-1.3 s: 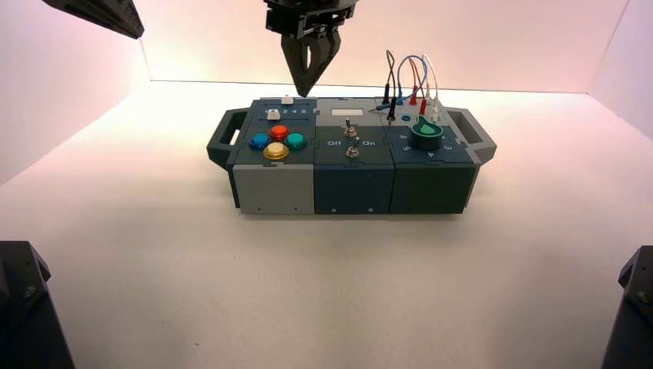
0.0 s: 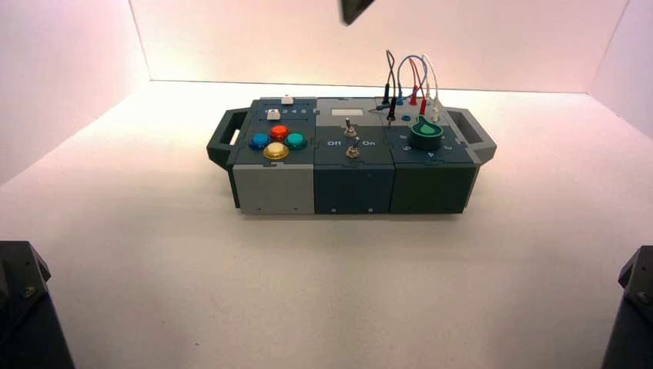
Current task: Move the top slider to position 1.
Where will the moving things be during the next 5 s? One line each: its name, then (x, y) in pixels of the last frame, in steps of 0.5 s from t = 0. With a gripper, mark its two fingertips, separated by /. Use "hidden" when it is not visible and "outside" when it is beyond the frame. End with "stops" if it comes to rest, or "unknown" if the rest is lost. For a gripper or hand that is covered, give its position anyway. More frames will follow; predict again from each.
white slider knob: (287, 100) (287, 100) (287, 100) (287, 100) (287, 100) (287, 100) (287, 100) (287, 100) (285, 100) (274, 100) (268, 100)
robot's left gripper: outside outside outside (267, 30)/(268, 30) (293, 64)/(293, 64) (301, 73)/(301, 73) (300, 81)/(300, 81) (298, 98)/(298, 98) (296, 97)/(296, 97) (284, 96)/(284, 96) (274, 95)/(274, 95)
robot's right gripper: (348, 18)/(348, 18) outside (491, 8)/(491, 8) outside (510, 4)/(510, 4) (506, 1)/(506, 1) (502, 11)/(502, 11) (501, 13)/(501, 13) (501, 15)/(501, 15) (500, 16)/(501, 16) (499, 22)/(499, 22)

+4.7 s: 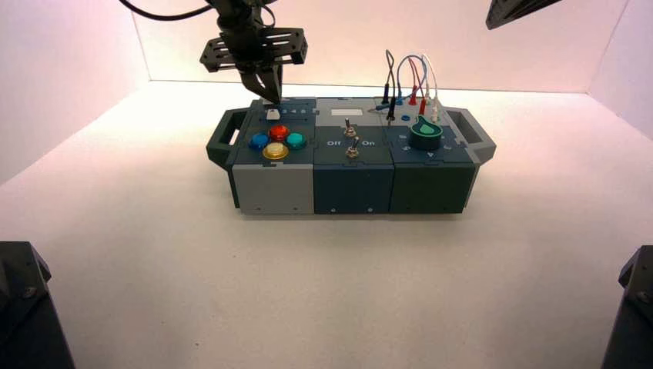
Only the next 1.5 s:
robot's left gripper: (277, 96)/(277, 96) (271, 91)/(272, 91) (255, 58)/(255, 58) (234, 38)/(235, 38)

